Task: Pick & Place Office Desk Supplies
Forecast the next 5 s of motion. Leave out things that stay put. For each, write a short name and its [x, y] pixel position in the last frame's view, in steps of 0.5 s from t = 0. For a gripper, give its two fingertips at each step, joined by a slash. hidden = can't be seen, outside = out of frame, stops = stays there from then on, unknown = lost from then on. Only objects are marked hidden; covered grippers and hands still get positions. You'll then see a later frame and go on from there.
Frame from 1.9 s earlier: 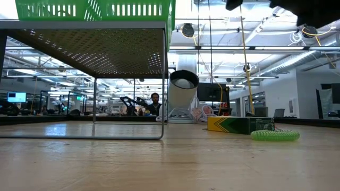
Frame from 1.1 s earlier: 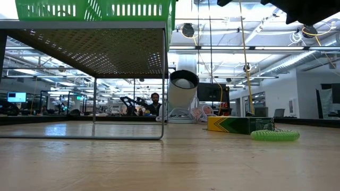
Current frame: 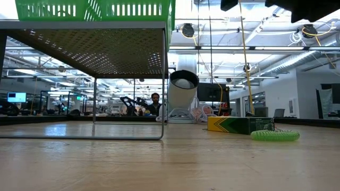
orange coil keychain: hidden hidden hidden hidden hidden hidden [268, 127] [271, 126] [252, 81] [230, 41] [218, 23]
robot's left gripper: outside outside [144, 4]/[144, 3] [144, 4]/outside outside outside outside outside outside outside outside
robot's right gripper: outside outside/[230, 10] outside/[234, 7] [245, 2]/[235, 13] [249, 79]/[246, 82] [263, 121]/[262, 121] [271, 138]/[270, 136] [267, 133]/[266, 133] [241, 77]/[241, 77] [233, 20]/[232, 20] outside

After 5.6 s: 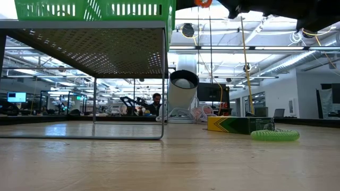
orange coil keychain: [203, 1] hidden hidden [147, 10] [147, 10] hidden hidden hidden hidden hidden hidden
green coil keychain: [275, 136] [275, 136] [275, 136] [275, 136] [275, 136] [275, 136] [275, 136] [274, 136] [279, 136] [281, 108] [275, 69]
robot's right gripper: outside outside [213, 5]/[210, 11] [226, 20]/[223, 25] [228, 20]/[224, 25] [254, 3]/[243, 12] [277, 95]/[265, 96] [284, 131]/[269, 128] [287, 139]/[280, 138] [285, 129]/[285, 129] [248, 24]/[248, 24]

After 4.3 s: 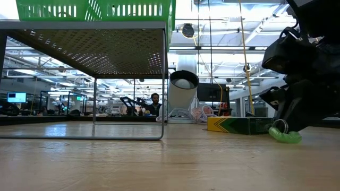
green coil keychain: [285, 135] [275, 69] hidden hidden hidden hidden hidden hidden hidden hidden hidden
robot's left gripper: outside outside outside outside outside outside outside outside [154, 2]/outside outside outside
robot's right gripper: [284, 139]/[283, 139] [268, 65]/[268, 65] outside outside outside outside outside outside/[212, 7] [216, 8]/[212, 18] [220, 62]/[218, 67] [238, 86]/[229, 89]

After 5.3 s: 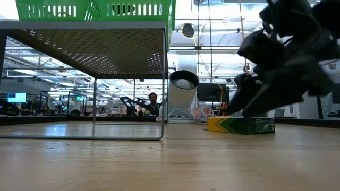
yellow and green crayon box: [241, 125] [271, 125] [304, 126] [304, 126] [298, 126] [270, 125] [270, 125] [265, 124] [261, 124] [258, 119] [253, 113]
robot's right gripper: [242, 112]/[228, 110] [268, 124]/[255, 115] [320, 103]/[297, 106] [281, 49]/[268, 65] outside [286, 110]/[286, 107] [257, 93]/[253, 93] [264, 125]/[258, 119] [263, 122]/[262, 122] [256, 105]/[256, 105] [245, 90]/[245, 90]

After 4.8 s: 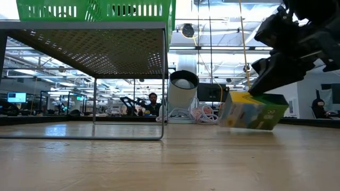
yellow and green crayon box: [253, 111] [252, 116] [250, 121] [253, 126] [275, 127] [297, 128] [270, 126] [242, 125] [233, 125] [230, 125] [227, 125]
robot's right gripper: [251, 90]/[250, 90] [239, 85]/[238, 85] [238, 74]/[236, 75] [242, 110]/[227, 106] [273, 129]/[251, 121] outside/[323, 86] outside [241, 95]/[242, 95] [239, 75]/[231, 77] [249, 117]/[240, 115] [256, 131]/[249, 126]

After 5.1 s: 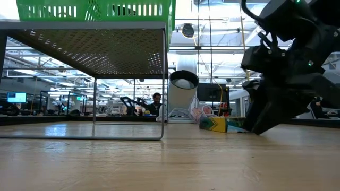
yellow and green crayon box: [227, 125] [222, 124] [217, 124] [214, 117] [210, 92] [205, 56] [193, 25] [163, 6] [138, 8] [133, 10] [133, 11]
robot's left gripper: [139, 7]/outside [139, 7]/outside [139, 7]/outside [139, 7]/outside [139, 7]/outside [139, 6]/outside [139, 6]/outside outside outside stops
robot's right gripper: [251, 128]/[244, 124] [232, 129]/[227, 124] [237, 148]/[236, 146] [229, 130]/[229, 130] [213, 62]/[213, 62] [208, 30]/[208, 30] outside outside [150, 3]/[150, 3] [146, 13]/[146, 13] [142, 8]/[142, 8]

